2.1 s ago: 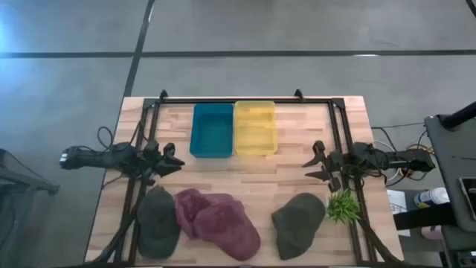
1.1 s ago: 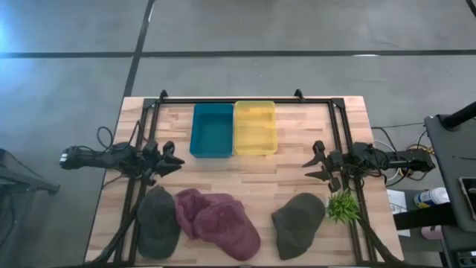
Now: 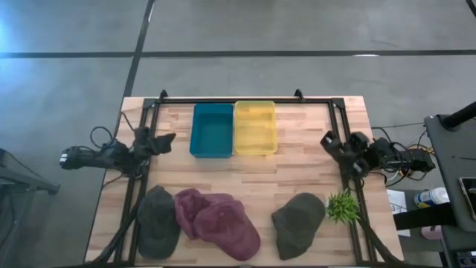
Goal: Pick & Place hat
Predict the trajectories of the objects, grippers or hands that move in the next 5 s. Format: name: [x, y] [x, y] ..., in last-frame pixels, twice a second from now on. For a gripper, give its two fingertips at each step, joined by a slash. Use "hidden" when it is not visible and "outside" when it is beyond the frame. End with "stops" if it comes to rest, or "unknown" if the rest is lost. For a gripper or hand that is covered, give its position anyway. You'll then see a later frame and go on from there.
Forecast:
maroon baseball cap: [228, 229] [228, 229] [228, 229] [228, 229] [228, 230] [230, 231] [232, 234] [230, 227] [232, 204] [237, 174] [224, 188]
robot's left gripper: [177, 134]/[175, 135] [181, 133]/[180, 133] [206, 180]/[206, 182] [208, 201]/[208, 205] [215, 204]/[215, 212] [221, 215]/[222, 222] [226, 222]/[226, 224] [230, 230]/[230, 230] [237, 219]/[237, 219] [240, 182]/[240, 182] [216, 201]/[216, 201]
robot's right gripper: [328, 151]/[322, 146] [307, 139]/[305, 138] [284, 157]/[284, 156] [272, 183]/[274, 180] [268, 209]/[272, 201] [266, 223]/[270, 211] [265, 226]/[267, 214] [268, 228]/[268, 217] [268, 226]/[268, 214] [270, 209]/[271, 196] [270, 199]/[273, 187]

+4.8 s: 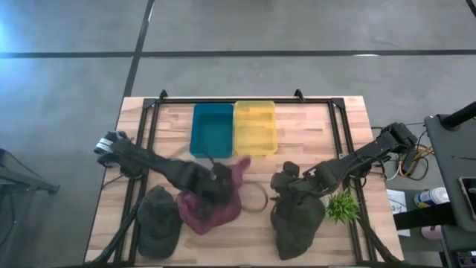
maroon baseball cap: [227, 186] [220, 191] [221, 193] [219, 193] [220, 193] [224, 195] [229, 191] [236, 183] stops
robot's left gripper: [221, 197]/[221, 197] [213, 205]/[213, 205] [206, 208]/[206, 208] [207, 207]/[207, 207] [206, 207]/[206, 207] [201, 215]/[200, 218] [215, 206]/[215, 209] [238, 191]/[238, 194] [235, 187]/[236, 190] [197, 208]/[197, 212] [215, 197]/[216, 200]
robot's right gripper: [271, 198]/[273, 186] [267, 202]/[270, 191] [253, 182]/[260, 182] [240, 185]/[247, 186] [236, 190]/[238, 190] [240, 186]/[240, 186] [246, 177]/[247, 177] [251, 173]/[251, 173] [253, 176]/[253, 176] [255, 162]/[255, 162] [256, 169]/[256, 169]

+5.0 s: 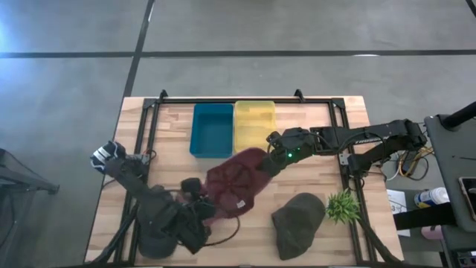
maroon baseball cap: [237, 182] [237, 188] [235, 191] [233, 190] [233, 189] [235, 192] [237, 196] [238, 197] [238, 198] [238, 198] [232, 179]
robot's left gripper: [215, 197]/[216, 200] [235, 184]/[235, 187] [229, 182]/[230, 185] [219, 188]/[221, 194] [224, 205]/[226, 213] [239, 203]/[240, 210] [235, 198]/[236, 205] [235, 198]/[236, 205] [224, 195]/[225, 202] [228, 190]/[229, 198] [204, 176]/[207, 184]
robot's right gripper: [256, 169]/[256, 169] [248, 180]/[248, 180] [247, 184]/[247, 184] [248, 183]/[248, 183] [245, 179]/[245, 179] [246, 186]/[246, 186] [249, 191]/[249, 191] [249, 193]/[249, 193] [248, 195]/[248, 195] [248, 191]/[248, 191] [244, 172]/[244, 172]

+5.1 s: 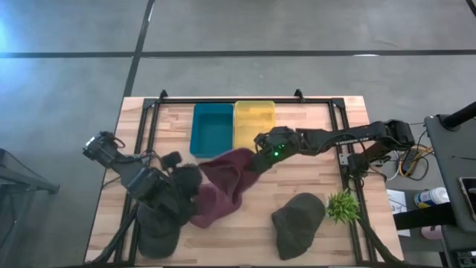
maroon baseball cap: [231, 175] [232, 174] [232, 172] [233, 171] [233, 168] [233, 167] [234, 169] [227, 176] [236, 181] [228, 196] [228, 211]
robot's left gripper: [197, 174]/[200, 181] [202, 186]/[206, 189] [197, 183]/[200, 186] [202, 177]/[206, 182] [204, 171]/[209, 176] [219, 169]/[223, 175] [221, 170]/[221, 171] [220, 172]/[220, 172] [227, 169]/[227, 169] [232, 198]/[232, 198] [236, 199]/[236, 199]
robot's right gripper: [244, 169]/[244, 169] [243, 168]/[243, 168] [248, 165]/[248, 165] [249, 166]/[249, 166] [250, 166]/[250, 166] [249, 164]/[250, 164] [250, 165]/[251, 165] [267, 156]/[271, 152] [278, 158]/[282, 154] [279, 196]/[282, 189] [273, 201]/[270, 190]

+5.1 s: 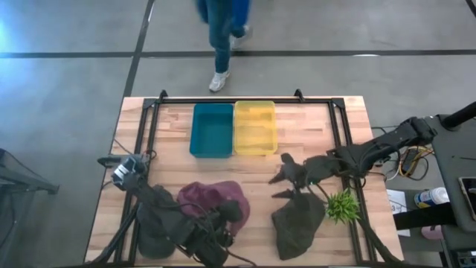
maroon baseball cap: [228, 214] [233, 218] [237, 222] [239, 224] [239, 225] [239, 226] [240, 226] [244, 226] [247, 226] [249, 225] [247, 220]
robot's left gripper: [237, 201]/[237, 201] [246, 208]/[246, 209] [236, 217]/[235, 223] [212, 218]/[217, 224] [210, 238]/[216, 239] [210, 233]/[214, 234] [212, 232]/[215, 233] [223, 225]/[226, 226] [234, 220]/[236, 222] [241, 222]/[242, 223] [242, 215]/[243, 216]
robot's right gripper: [271, 195]/[268, 184] [275, 183]/[274, 172] [275, 194]/[273, 184] [275, 195]/[274, 185] [276, 200]/[275, 190] [276, 206]/[276, 196] [274, 205]/[274, 195] [273, 205]/[274, 195] [273, 204]/[274, 194] [274, 204]/[275, 194] [282, 193]/[282, 184]

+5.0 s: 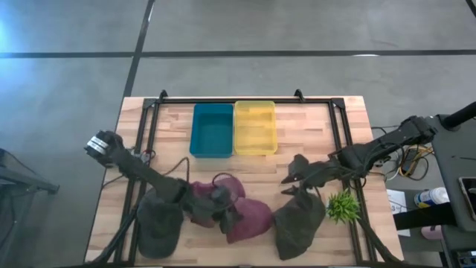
maroon baseball cap: [247, 220] [232, 176] [221, 138] [215, 126] [213, 134] [213, 133] [213, 132] [214, 131] [216, 131] stops
robot's left gripper: [242, 215]/[243, 216] [234, 167]/[235, 169] [219, 121]/[220, 123] [211, 114]/[211, 117] [218, 119]/[218, 121] [217, 112]/[216, 117] [215, 109]/[215, 113] [207, 94]/[207, 98] [191, 109]/[193, 113] [204, 110]/[206, 114] [189, 104]/[191, 108]
robot's right gripper: [282, 193]/[282, 184] [289, 185]/[289, 179] [289, 183]/[289, 180] [288, 179]/[288, 177] [286, 175]/[287, 172] [285, 173]/[287, 169] [285, 177]/[289, 168] stops

